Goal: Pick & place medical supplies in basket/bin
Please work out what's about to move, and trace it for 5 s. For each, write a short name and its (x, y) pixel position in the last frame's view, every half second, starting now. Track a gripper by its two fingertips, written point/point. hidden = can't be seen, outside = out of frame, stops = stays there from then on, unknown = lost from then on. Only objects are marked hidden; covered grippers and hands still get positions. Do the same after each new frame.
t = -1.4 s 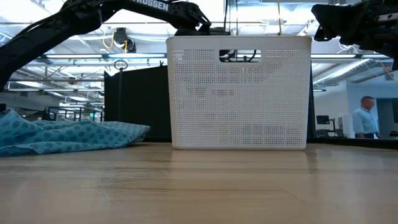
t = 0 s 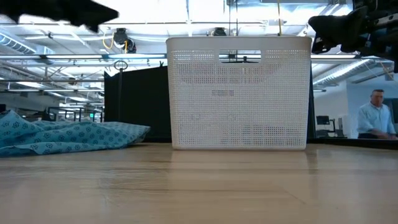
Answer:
robot's left gripper: (141, 7)/(141, 7) (117, 26)/(117, 26) (117, 37)/(117, 37) (118, 39)/(118, 39) (119, 44)/(119, 44) stops
robot's right gripper: (312, 24)/(312, 24) (308, 23)/(308, 23) (308, 36)/(308, 36) stops

